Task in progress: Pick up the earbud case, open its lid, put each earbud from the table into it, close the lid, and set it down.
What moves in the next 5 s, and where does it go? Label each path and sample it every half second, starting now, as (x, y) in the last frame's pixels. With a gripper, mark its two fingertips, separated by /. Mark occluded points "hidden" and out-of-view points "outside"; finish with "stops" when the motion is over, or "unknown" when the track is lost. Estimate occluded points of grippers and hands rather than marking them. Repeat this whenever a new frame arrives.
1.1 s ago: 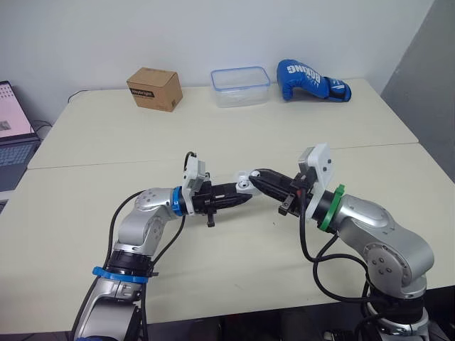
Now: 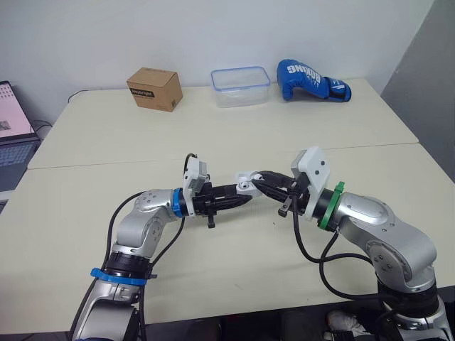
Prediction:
white earbud case: (249, 185) (249, 184) (249, 185) (250, 188) (253, 195) (253, 195) (249, 190) (260, 185) (251, 191) (247, 188) (248, 188)
white earbud: (257, 178) (255, 182) (255, 185) (256, 187) hidden hidden hidden hidden hidden hidden hidden
left gripper: (252, 198)/(250, 187) (252, 197)/(250, 187) (252, 199)/(250, 188) (252, 202)/(251, 190) (255, 205)/(253, 193) (255, 205)/(253, 194) (251, 199)/(250, 190) (262, 190)/(260, 186) (254, 195)/(252, 191) (256, 193)/(254, 188) (233, 206)/(223, 199)
right gripper: (251, 180)/(256, 173) (258, 183)/(267, 164) (258, 175)/(264, 164) (251, 172)/(252, 169) (243, 178)/(245, 175) (249, 180)/(250, 176) (259, 180)/(261, 177) (292, 189)/(293, 186) (298, 190)/(300, 188) (296, 190)/(297, 187) (293, 205)/(295, 202)

